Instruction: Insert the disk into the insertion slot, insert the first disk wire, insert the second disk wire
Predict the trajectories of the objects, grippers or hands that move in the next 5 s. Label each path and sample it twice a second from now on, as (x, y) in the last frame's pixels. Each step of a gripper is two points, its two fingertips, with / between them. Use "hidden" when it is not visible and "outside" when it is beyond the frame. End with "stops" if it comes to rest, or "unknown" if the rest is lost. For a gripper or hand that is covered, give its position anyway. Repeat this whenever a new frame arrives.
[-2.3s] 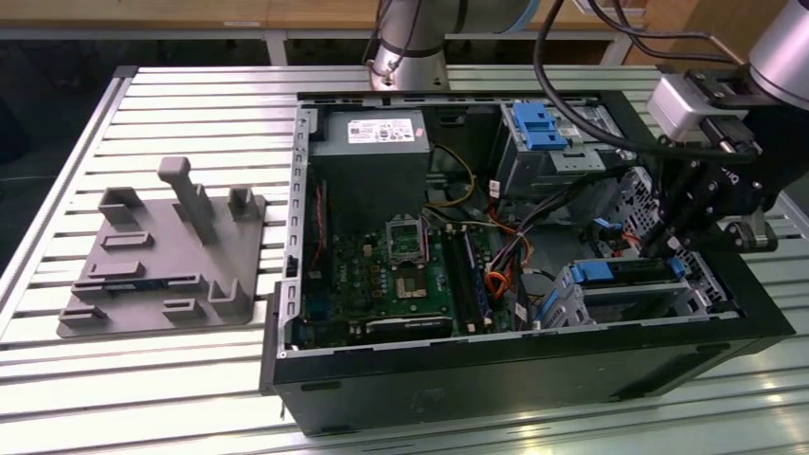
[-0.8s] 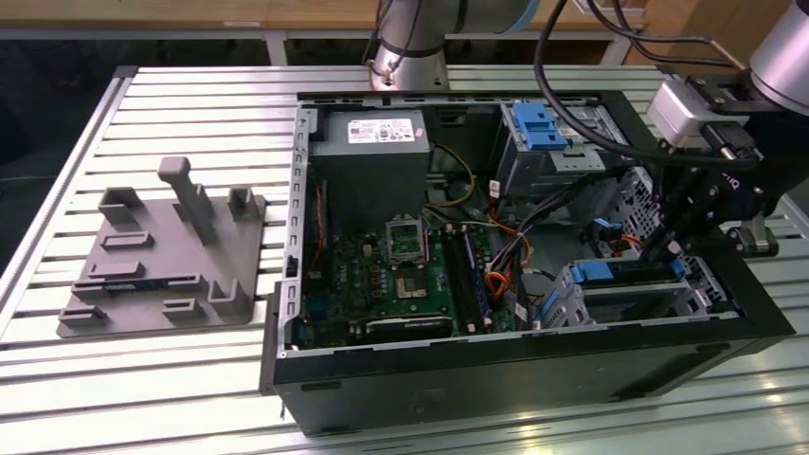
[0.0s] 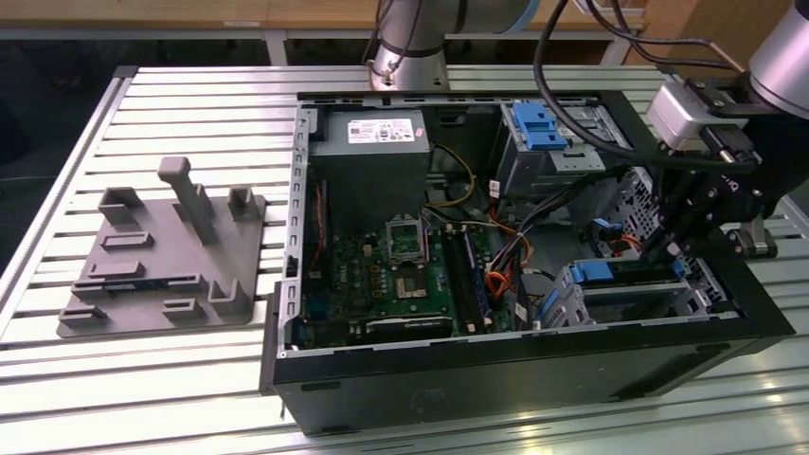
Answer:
gripper: (653, 253)/(657, 259) (653, 254)/(656, 260) (652, 255)/(655, 261) (651, 256)/(654, 262) (650, 257)/(653, 263) (649, 259)/(652, 265) (646, 251)/(658, 272) (655, 237)/(668, 260) (663, 226)/(678, 249) stops

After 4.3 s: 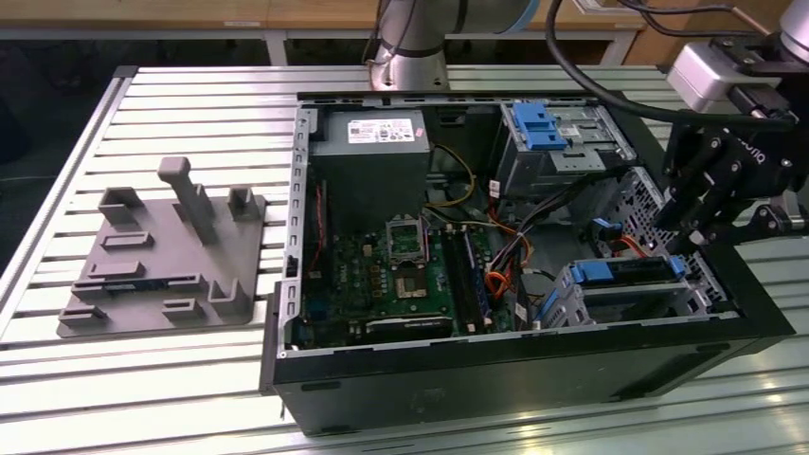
gripper: (663, 226)/(678, 249) (663, 226)/(678, 249) (663, 226)/(678, 249) (663, 226)/(678, 249) (662, 225)/(677, 247) (658, 219)/(673, 240) (657, 218)/(673, 238) (659, 217)/(675, 236) (642, 212)/(657, 230) (624, 205)/(638, 223) (610, 209)/(624, 227)

